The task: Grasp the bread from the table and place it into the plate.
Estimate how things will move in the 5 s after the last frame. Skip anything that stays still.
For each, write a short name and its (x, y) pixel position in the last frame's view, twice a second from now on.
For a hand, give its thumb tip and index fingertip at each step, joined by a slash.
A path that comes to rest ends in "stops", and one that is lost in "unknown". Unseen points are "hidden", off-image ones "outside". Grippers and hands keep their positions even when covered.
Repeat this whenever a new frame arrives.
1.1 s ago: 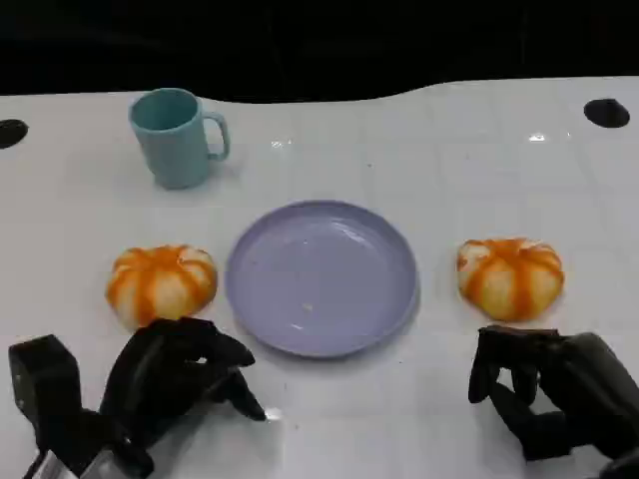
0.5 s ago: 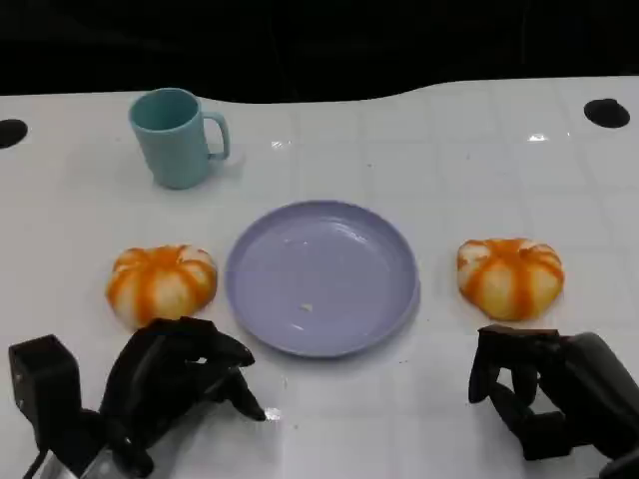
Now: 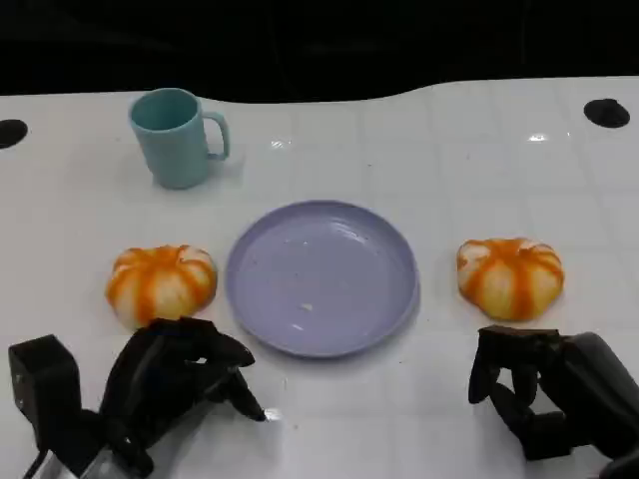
orange-striped bread bun: (510, 278) (510, 278) (510, 278) (510, 278) (510, 278) (510, 277) (511, 274) (505, 270) (479, 247) (408, 252) (336, 256)
right robot hand: (493, 388)/(474, 399) (493, 363)/(470, 347) (493, 337)/(465, 294) (499, 334)/(469, 273) (504, 331)/(473, 251) (507, 327)/(476, 235) (499, 321)/(474, 241) (487, 309)/(468, 247) (463, 291)/(443, 235) (398, 296)/(370, 241) (332, 301)/(298, 246)

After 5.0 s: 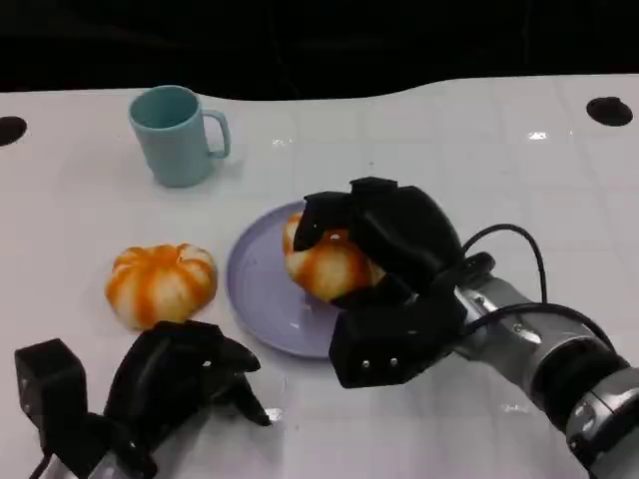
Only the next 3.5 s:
orange-striped bread bun: (336, 256) (332, 266) (315, 276) stops
right robot hand: (332, 301)/(298, 246) (332, 307)/(288, 244) (318, 286)/(286, 200) (352, 294)/(321, 206) (406, 318)/(375, 270) (453, 353)/(431, 358) (469, 373)/(447, 379) (486, 392)/(464, 399)

